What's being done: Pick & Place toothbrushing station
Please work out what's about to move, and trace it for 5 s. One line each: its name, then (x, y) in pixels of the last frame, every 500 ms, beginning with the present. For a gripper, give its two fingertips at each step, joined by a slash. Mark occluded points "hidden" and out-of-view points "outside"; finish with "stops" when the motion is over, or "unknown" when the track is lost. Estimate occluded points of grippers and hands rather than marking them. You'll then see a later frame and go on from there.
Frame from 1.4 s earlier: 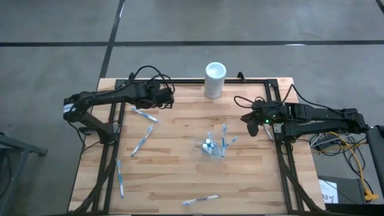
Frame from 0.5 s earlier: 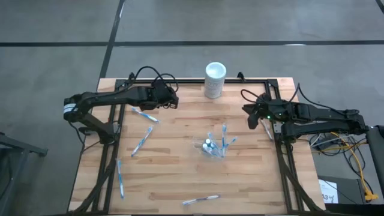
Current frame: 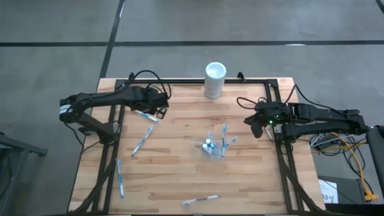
robot's left gripper: (149, 106)/(152, 107) (142, 114)/(146, 115) (143, 122)/(146, 122) (146, 118)/(149, 118) stops
robot's right gripper: (244, 122)/(244, 121) (244, 125)/(244, 123) (245, 128)/(246, 126) (242, 144)/(242, 143) (239, 144)/(238, 142) (238, 144)/(238, 142) (237, 144)/(237, 142) (235, 146)/(235, 144) (232, 147)/(231, 146) (229, 150)/(228, 148) (224, 152)/(224, 150)

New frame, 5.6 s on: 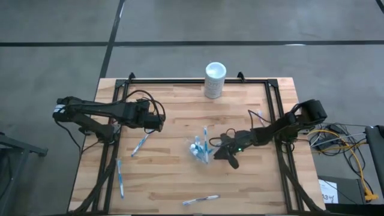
clear cup holding toothbrushes and toothpaste: (199, 151) (194, 151) stops
robot's left gripper: (147, 116)/(150, 117) (147, 116)/(150, 117) (147, 116)/(149, 117) (147, 116)/(149, 117) (147, 115)/(149, 116) (147, 115)/(149, 116) (157, 112)/(159, 114) (156, 116)/(158, 117) (173, 123)/(174, 124) stops
robot's right gripper: (214, 159)/(213, 157) (209, 162)/(208, 160) (198, 162)/(198, 160) (197, 161)/(197, 159) (201, 162)/(200, 159) (208, 161)/(208, 159) (231, 147)/(229, 145) (248, 142)/(247, 139) (248, 142)/(247, 140) stops

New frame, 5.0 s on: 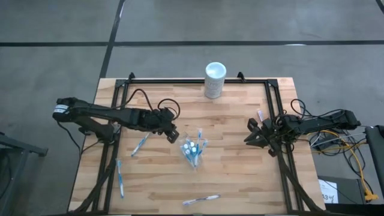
clear cup holding toothbrushes and toothpaste: (192, 152) (192, 152) (192, 152) (192, 152) (192, 152) (192, 152) (192, 152) (189, 149) (187, 145) (184, 137) (180, 129)
robot's left gripper: (174, 125)/(176, 127) (178, 129)/(179, 131) (179, 127)/(181, 129) (177, 128)/(180, 132) (177, 129)/(181, 134) (177, 132)/(181, 137) (177, 133)/(179, 136) (178, 133)/(178, 134) (176, 128)/(176, 129) (171, 120)/(172, 120) (167, 113)/(167, 114)

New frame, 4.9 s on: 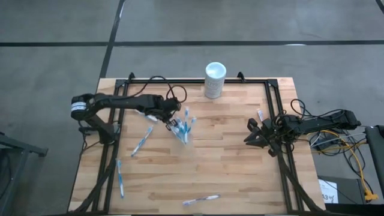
clear cup holding toothbrushes and toothpaste: (181, 131) (178, 122) stops
robot's left gripper: (168, 115)/(168, 115) (163, 107)/(163, 108) (162, 106)/(163, 107) (158, 103)/(161, 106) (147, 101)/(151, 102) (135, 106)/(143, 101) (140, 113)/(147, 106) (135, 117)/(141, 110) (137, 119)/(141, 113) (133, 115)/(137, 109) (134, 115)/(138, 109)

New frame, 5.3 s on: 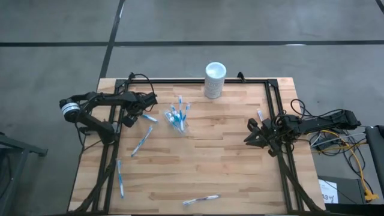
wrapped blue toothbrush: (145, 116) (145, 116) (143, 117) (144, 118) (143, 115) (141, 104) (144, 92) (150, 82) (166, 86) (177, 99) (178, 110)
wrapped blue toothbrush: (142, 141) (142, 141) (142, 142) (139, 147) stops
robot's left gripper: (135, 115)/(139, 110) (135, 115)/(139, 111) (136, 115)/(137, 114) (138, 113)/(138, 113) (138, 109)/(138, 109) (135, 97)/(135, 97) (141, 78)/(141, 78) (151, 72)/(151, 72) (167, 78)/(167, 78) (184, 90)/(184, 90) (182, 102)/(182, 102)

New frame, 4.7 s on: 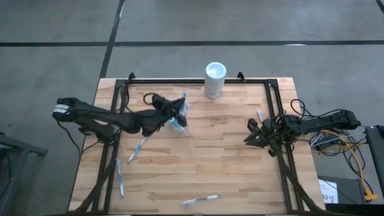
wrapped blue toothbrush: (179, 107) (176, 112) (179, 115) (181, 117) (182, 118) stops
robot's left gripper: (184, 98)/(184, 98) (181, 104)/(181, 104) (184, 107)/(184, 107) (186, 110)/(186, 110) (187, 114)/(187, 114) (187, 115)/(187, 115) (186, 115)/(188, 116) (184, 116)/(188, 118) (182, 115)/(187, 118) (178, 111)/(183, 115) (166, 110)/(171, 113)

